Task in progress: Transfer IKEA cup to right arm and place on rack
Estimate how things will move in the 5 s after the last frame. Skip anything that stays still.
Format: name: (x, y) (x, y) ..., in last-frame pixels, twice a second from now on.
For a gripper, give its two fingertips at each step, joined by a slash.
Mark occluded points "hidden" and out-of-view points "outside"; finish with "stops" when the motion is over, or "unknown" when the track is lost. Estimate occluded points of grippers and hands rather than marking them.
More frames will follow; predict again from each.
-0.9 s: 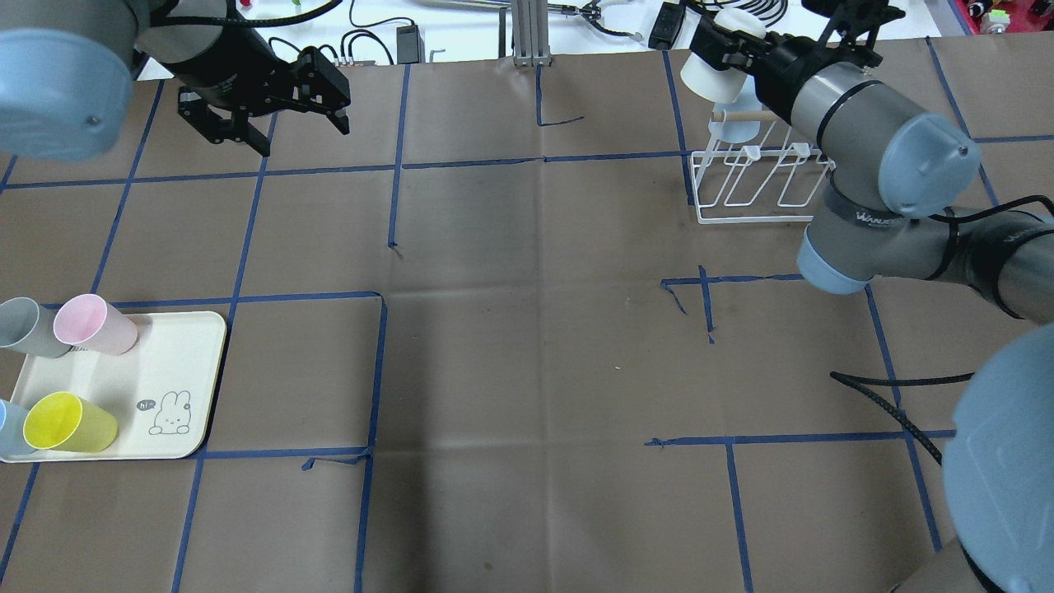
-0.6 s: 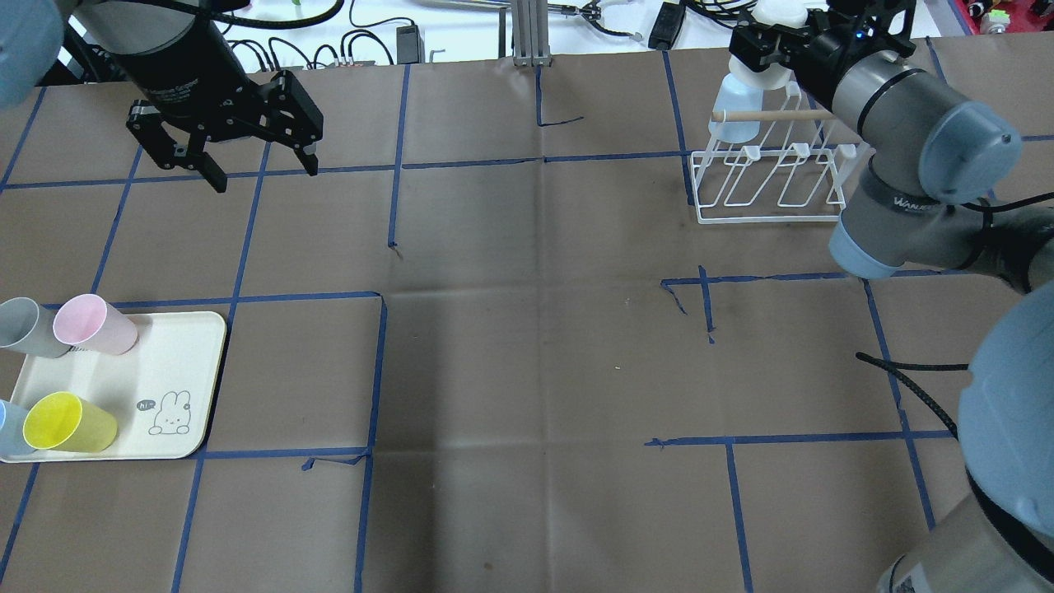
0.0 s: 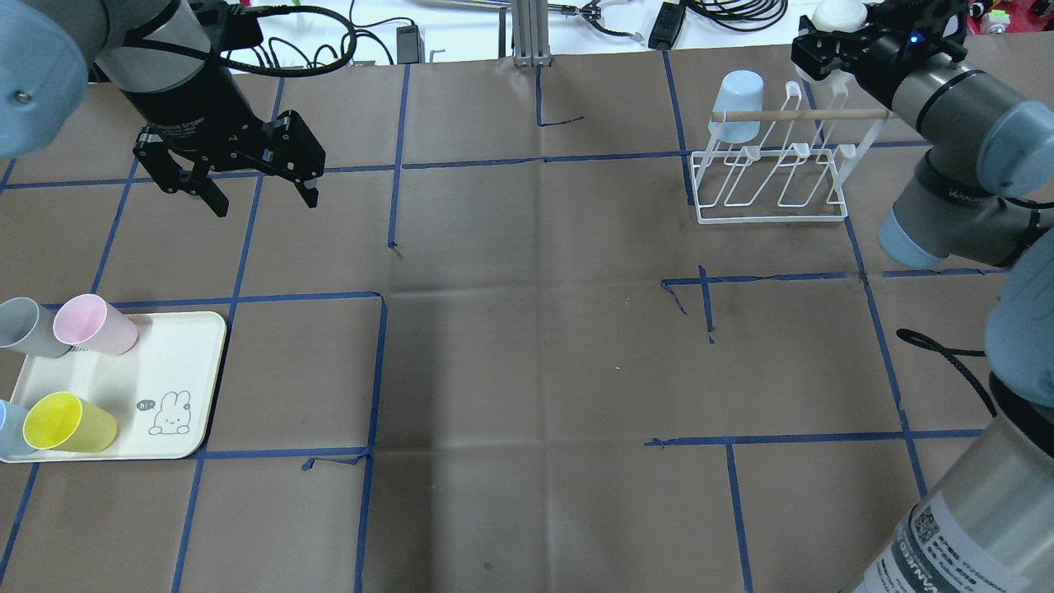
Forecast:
white cup: (832, 36) (867, 32) (858, 40) (842, 51) (832, 63) (830, 74) (822, 107) stops
robot's left gripper: (229, 212)/(311, 203) (235, 199)/(316, 190) (237, 193)/(318, 185) stops
robot's right gripper: (799, 17)/(841, 0) (839, 15)/(883, 2) (842, 13)/(886, 2) (815, 26)/(857, 16) (808, 37)/(848, 27) (809, 42)/(849, 32) (805, 45)/(860, 32) (810, 32)/(871, 18) outside (832, 22)/(901, 21) (793, 114)/(865, 116)

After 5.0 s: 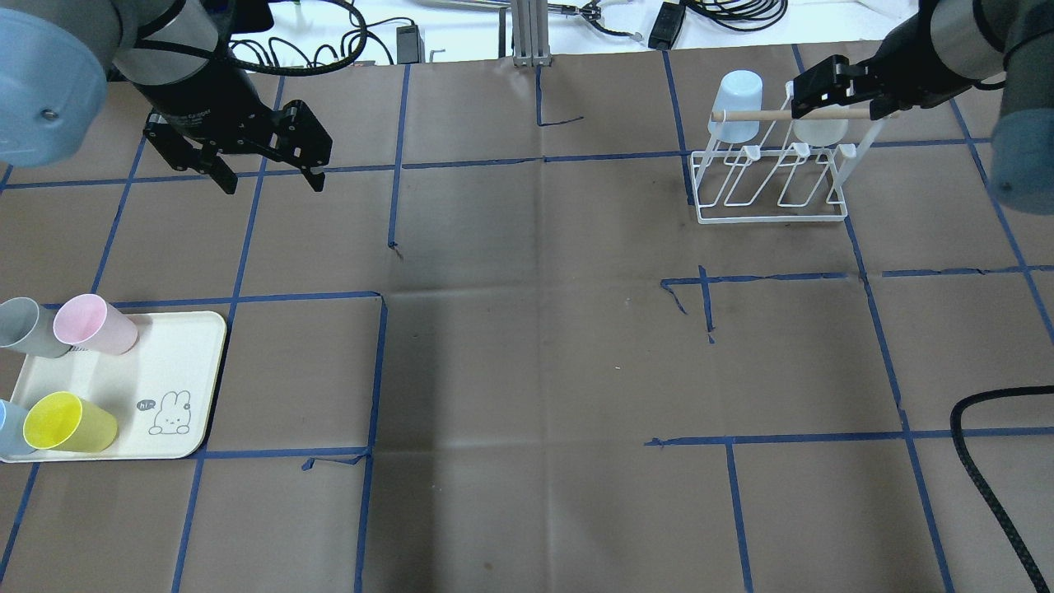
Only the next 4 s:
robot's right gripper: (794, 113)/(865, 115) (760, 191)/(839, 193) (745, 256)/(834, 254) (725, 275)/(818, 277) (720, 270)/(813, 272) (721, 246)/(813, 247) stops

